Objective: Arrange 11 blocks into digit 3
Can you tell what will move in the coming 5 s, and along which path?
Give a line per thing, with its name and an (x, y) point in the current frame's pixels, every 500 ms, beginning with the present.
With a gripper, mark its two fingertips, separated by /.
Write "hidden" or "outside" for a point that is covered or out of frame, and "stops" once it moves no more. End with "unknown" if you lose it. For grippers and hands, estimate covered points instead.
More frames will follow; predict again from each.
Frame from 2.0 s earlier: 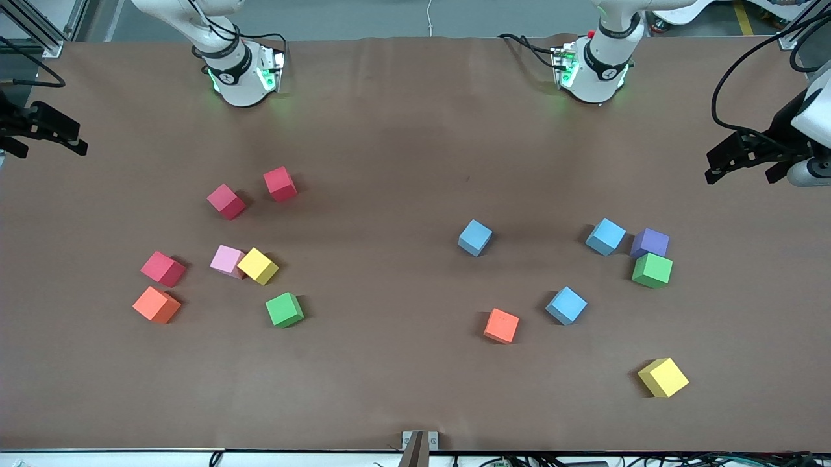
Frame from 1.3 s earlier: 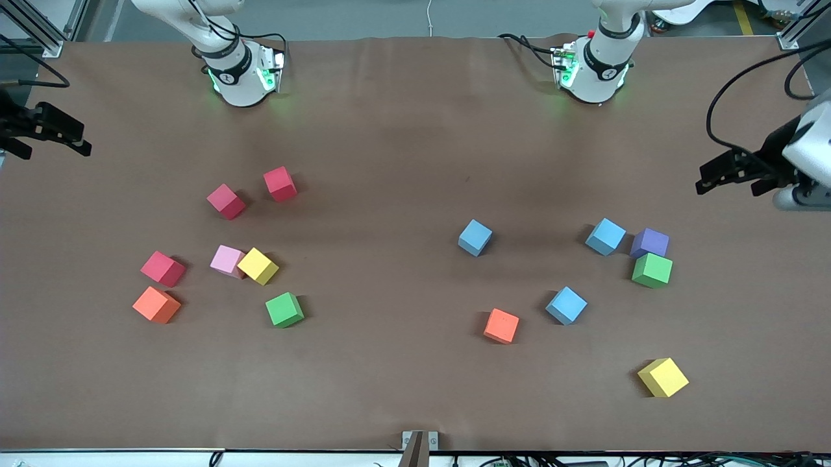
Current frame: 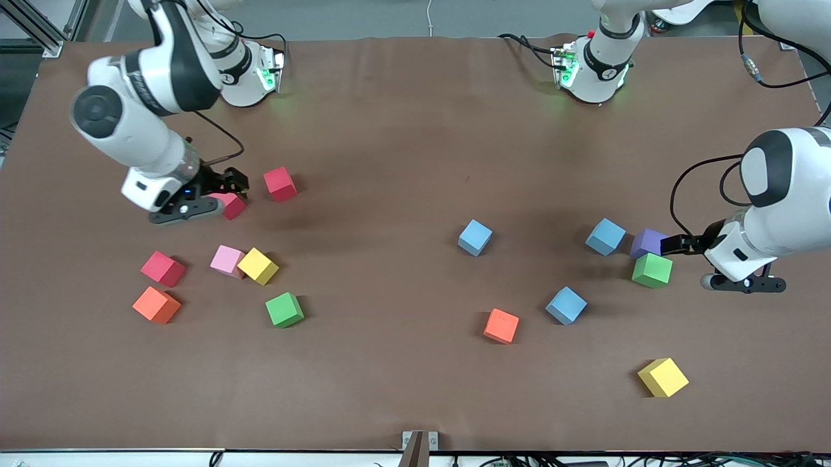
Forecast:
green cube: (652, 270) (652, 270) (652, 270) (652, 270) (649, 270) (633, 266) (617, 262) (600, 257) (546, 235) (500, 216) (473, 205)
robot's left gripper: (664, 252)/(705, 254) (664, 256)/(705, 258) (657, 264)/(695, 267) (642, 274)/(678, 279) (638, 273)/(671, 279) (644, 276)/(668, 280) (646, 279)/(671, 279) (599, 271)/(622, 262) (544, 248)/(564, 233) (498, 226)/(513, 208) (472, 211)/(485, 191)
robot's right gripper: (203, 205)/(243, 195) (241, 200)/(275, 187) (242, 197)/(276, 185) (243, 197)/(277, 184) (247, 196)/(280, 182) (253, 191)/(285, 177) (259, 185)/(289, 171) (260, 188)/(290, 175) (264, 188)/(293, 175) (268, 190)/(292, 179) (265, 193)/(283, 186)

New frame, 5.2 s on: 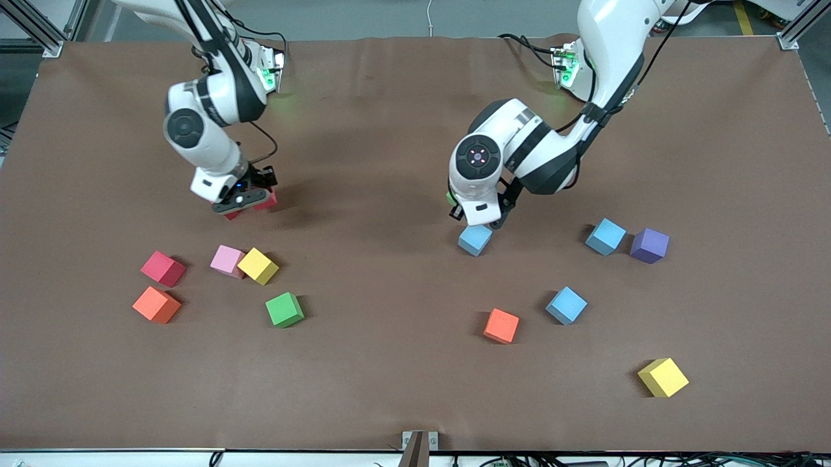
green cube: (462, 201) (447, 198) (432, 191) (425, 183) (418, 174) (413, 168) (412, 166) stops
red cube: (262, 195) (243, 197) (244, 201) (245, 201) (245, 201) (246, 201) (247, 200) (247, 200) (251, 199) (258, 197) (271, 192)
robot's left gripper: (463, 209)/(474, 189) (449, 209)/(456, 188) (432, 200)/(436, 179) (419, 191)/(421, 171) (418, 185)/(418, 165) (416, 178)/(415, 159) (415, 173)/(414, 154) (415, 173)/(414, 149) (414, 174)/(413, 145) (414, 169)/(415, 139) (424, 192)/(430, 160)
robot's right gripper: (250, 196)/(269, 190) (231, 194)/(251, 188) (232, 200)/(253, 197) (232, 198)/(254, 196) (232, 199)/(253, 196) (232, 198)/(253, 196) (234, 198)/(255, 195) (234, 198)/(255, 195) (236, 198)/(257, 195) (240, 195)/(262, 192) (259, 188)/(281, 186)

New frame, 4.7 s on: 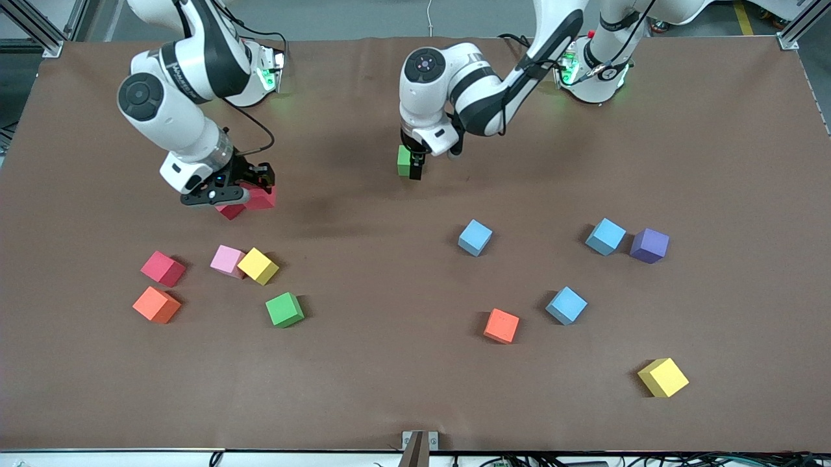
red cube: (261, 196) (281, 187) (324, 172) (346, 176) (367, 180) (374, 179) (376, 176) (378, 173) (378, 170) stops
robot's left gripper: (415, 176)/(419, 145) (439, 207)/(447, 175) (486, 241)/(499, 209) (556, 263)/(578, 234) (612, 267)/(645, 249) (638, 258)/(676, 255) (639, 254)/(676, 258) (633, 249)/(667, 257) (635, 248)/(663, 256) (644, 251)/(666, 257) (654, 264)/(677, 267)
robot's right gripper: (247, 193)/(268, 191) (270, 183)/(291, 182) (315, 169)/(336, 165) (348, 177)/(368, 170) (362, 181)/(380, 171) (360, 188)/(374, 174) (368, 186)/(375, 170) (374, 181)/(379, 165) (377, 177)/(380, 161) stops

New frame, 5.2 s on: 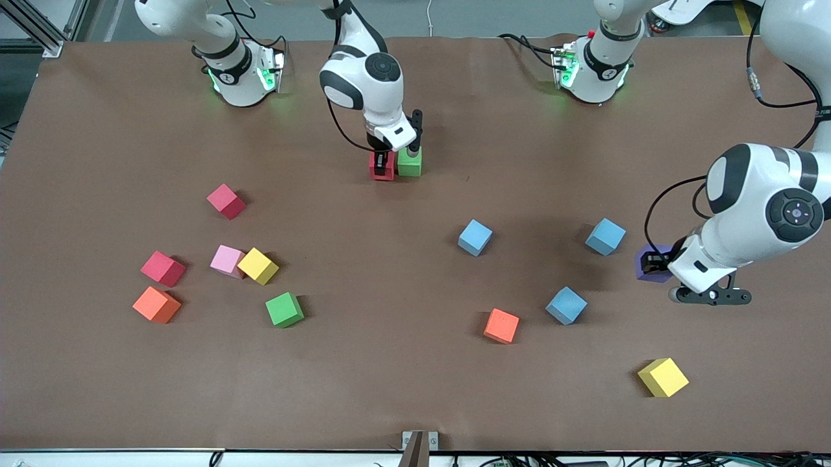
purple cube: (653, 263) (614, 256) (557, 240) (532, 228) (509, 217) (498, 207) (489, 200) (493, 203) (484, 201) (465, 186) (452, 174)
robot's left gripper: (647, 271)/(671, 271) (611, 267)/(633, 261) (554, 255)/(573, 242) (521, 243)/(536, 227) (512, 229)/(525, 211) (501, 220)/(512, 201) (492, 213)/(501, 193) (498, 216)/(506, 196) (492, 215)/(497, 195) (474, 198)/(477, 178) (456, 183)/(458, 164)
robot's right gripper: (381, 174)/(383, 158) (384, 171)/(385, 155) (383, 171)/(385, 155) (384, 171)/(385, 155) (384, 172)/(386, 154) (385, 174)/(387, 150) (384, 174)/(386, 147) (381, 172)/(384, 145) (380, 166)/(383, 139) (362, 169)/(370, 140) (318, 187)/(335, 156)

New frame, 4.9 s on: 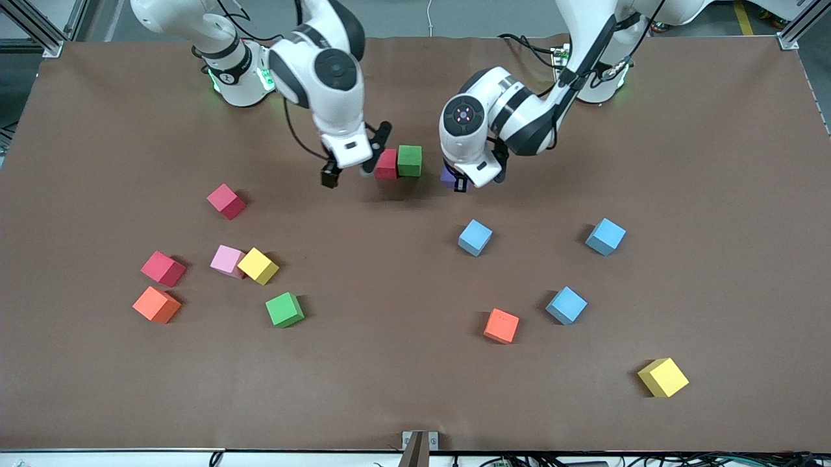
purple cube: (454, 175) (447, 171) (446, 167) (445, 165) (441, 164) (438, 163) stops
robot's left gripper: (461, 184)/(463, 165) (451, 182)/(452, 164) (455, 175)/(457, 158) (451, 174)/(452, 157) (449, 173)/(449, 157) (444, 168)/(445, 151) (442, 169)/(442, 153) (438, 172)/(439, 155) (439, 172)/(439, 155) (439, 175)/(440, 149) (433, 171)/(434, 143)
robot's right gripper: (333, 183)/(347, 152) (283, 201)/(306, 171) (241, 221)/(272, 194) (227, 239)/(266, 221) (246, 274)/(284, 258) (256, 307)/(294, 291) (252, 321)/(289, 306) (258, 319)/(293, 304) (263, 316)/(297, 300) (266, 314)/(299, 299) (273, 312)/(295, 303)

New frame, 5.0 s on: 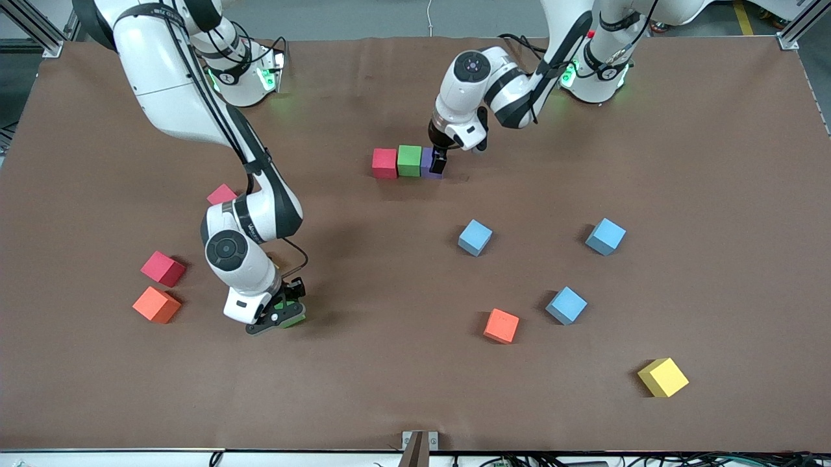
green cube: (287, 310) (300, 295) (312, 281) (345, 236) (377, 202) (381, 195) (384, 188) stops
blue cube: (605, 236) (605, 236) (605, 236) (605, 236) (605, 236) (605, 236) (605, 236) (605, 239) (602, 243) (586, 245) (567, 246)
robot's left gripper: (433, 172)/(434, 144) (442, 177)/(444, 147) (486, 213)/(492, 182) (546, 237)/(553, 205) (597, 247)/(609, 216) (602, 249)/(617, 221) (603, 250)/(618, 222) (605, 251)/(616, 230) (607, 255)/(616, 239) (591, 256)/(598, 237) (567, 259)/(572, 239)
robot's right gripper: (273, 312)/(295, 303) (277, 309)/(299, 302) (299, 277)/(321, 275) (334, 231)/(357, 230) (366, 196)/(386, 196) (371, 187)/(392, 187) (377, 180)/(397, 181) stops

